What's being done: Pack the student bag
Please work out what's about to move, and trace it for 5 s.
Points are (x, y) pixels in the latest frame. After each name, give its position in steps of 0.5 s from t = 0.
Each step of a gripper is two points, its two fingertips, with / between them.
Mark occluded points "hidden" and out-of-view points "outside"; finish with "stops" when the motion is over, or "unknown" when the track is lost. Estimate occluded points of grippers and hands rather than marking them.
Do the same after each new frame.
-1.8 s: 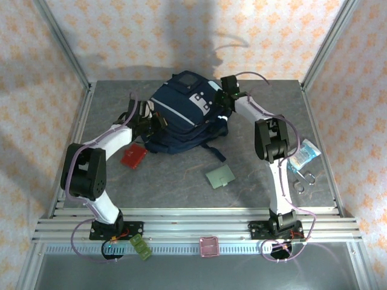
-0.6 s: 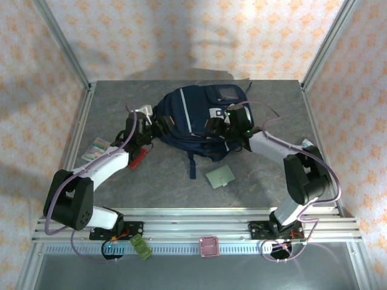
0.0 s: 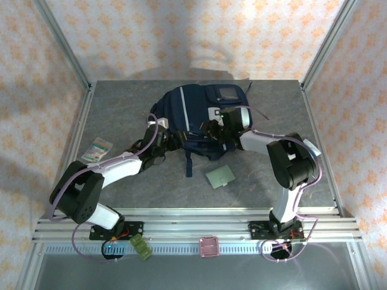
left gripper: (184, 135)/(186, 140) (186, 130)/(187, 136) (189, 126)/(191, 133) (190, 126)/(191, 133) (187, 134)/(188, 139) (195, 130)/(196, 135) (198, 125)/(199, 131) (200, 122)/(200, 128) stops
right gripper: (201, 127)/(203, 130) (200, 124)/(202, 127) (202, 118)/(204, 121) (203, 115)/(205, 118) (204, 113)/(205, 116) (204, 112)/(206, 116) (204, 112)/(206, 115) stops

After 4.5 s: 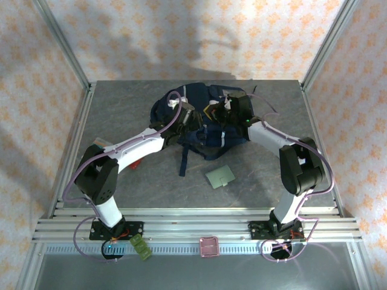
left gripper: (201, 121)/(201, 126) (202, 123)/(201, 127) (202, 123)/(200, 127) (197, 122)/(195, 127) (191, 121)/(190, 126) (194, 119)/(193, 125) (190, 119)/(189, 124) (185, 119)/(184, 124) (186, 125)/(186, 130) (197, 131)/(196, 138) (202, 131)/(200, 138)
right gripper: (203, 109)/(205, 112) (205, 109)/(206, 112) (206, 109)/(208, 112) (205, 110)/(207, 113) (204, 110)/(206, 113) (205, 110)/(207, 113) (205, 111)/(206, 114) (204, 113)/(206, 116) (207, 112)/(209, 115) (211, 110)/(216, 118) (210, 111)/(217, 122)

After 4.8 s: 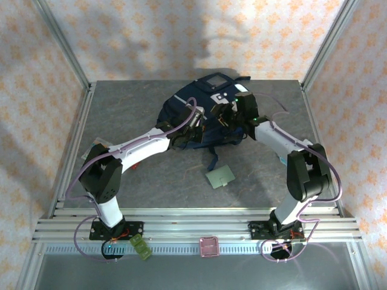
left gripper: (203, 132)/(202, 139) (199, 130)/(198, 137) (195, 128)/(193, 134) (193, 126)/(191, 132) (199, 124)/(197, 132) (196, 124)/(194, 130) (197, 124)/(195, 130) (198, 125)/(196, 131) (196, 125)/(194, 131) stops
right gripper: (212, 110)/(220, 121) (208, 113)/(214, 122) (203, 116)/(208, 122) (200, 117)/(203, 122) (199, 115)/(202, 119) stops

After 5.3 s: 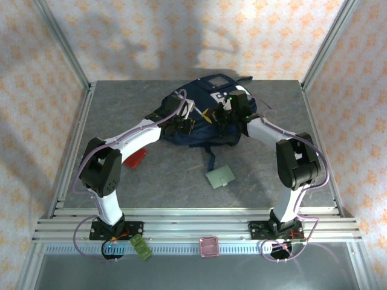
navy blue backpack: (206, 112) (206, 112) (195, 113) (196, 115) (198, 116) (195, 115) (195, 114) (202, 113) (211, 112) stops
left gripper: (194, 124)/(192, 130) (191, 123)/(189, 130) (177, 124)/(176, 129) (188, 125)/(187, 131) (190, 125)/(188, 132) (179, 125)/(178, 131) (177, 128)/(176, 133) (191, 134)/(190, 140) (203, 139)/(201, 146) stops
right gripper: (202, 114)/(205, 118) (202, 115)/(205, 118) (210, 108)/(212, 112) (205, 117)/(208, 121) (202, 124)/(205, 128) (203, 125)/(206, 129) (204, 122)/(209, 128) (205, 122)/(212, 132) (206, 131)/(212, 140) (205, 130)/(209, 135) (209, 126)/(213, 131)

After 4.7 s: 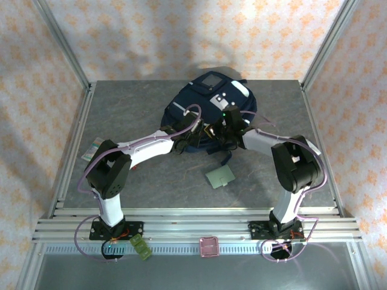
navy blue backpack: (210, 112) (207, 115) (203, 117) (201, 118) stops
left gripper: (200, 138)/(198, 144) (201, 140)/(199, 147) (201, 143)/(199, 149) (194, 139)/(192, 146) (181, 132)/(180, 139) (180, 126)/(179, 132) (196, 121)/(194, 126) (205, 118)/(202, 122) (202, 116)/(199, 121) stops
right gripper: (204, 129)/(207, 134) (212, 123)/(216, 130) (219, 118)/(225, 126) (219, 117)/(224, 125) (213, 120)/(216, 125) (209, 119)/(212, 123) (210, 113)/(212, 118) (215, 120)/(219, 126) (228, 147)/(235, 156) (230, 167)/(238, 176) (228, 171)/(232, 177)

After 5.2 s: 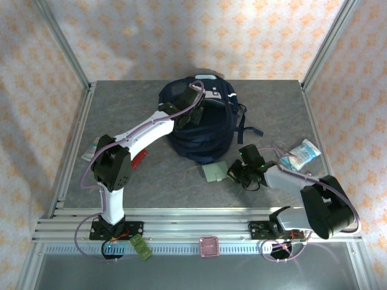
pale green wallet: (216, 172) (216, 152) (217, 132) (210, 117) (201, 114) hidden hidden hidden hidden hidden hidden
red wallet: (134, 156) (134, 156) (134, 156) (134, 156) (134, 156) (134, 156) (137, 157) (147, 161) (155, 164) (156, 164) (158, 164)
left gripper: (202, 113)/(199, 119) (202, 111)/(199, 117) (203, 109)/(199, 115) (203, 106)/(200, 113) (203, 106)/(200, 113) (190, 111)/(189, 120) (173, 122)/(172, 133) (163, 138)/(157, 150) (155, 151)/(146, 163) (155, 152)/(155, 160) (152, 155)/(157, 163)
right gripper: (228, 171)/(229, 175) (227, 150)/(229, 153) (226, 129)/(229, 131) (221, 115)/(222, 118) (211, 114)/(213, 119) (210, 124)/(217, 133) (208, 135)/(220, 144) (197, 137)/(210, 146) (185, 141)/(198, 149) (170, 153)/(175, 160) (164, 157)/(166, 163)

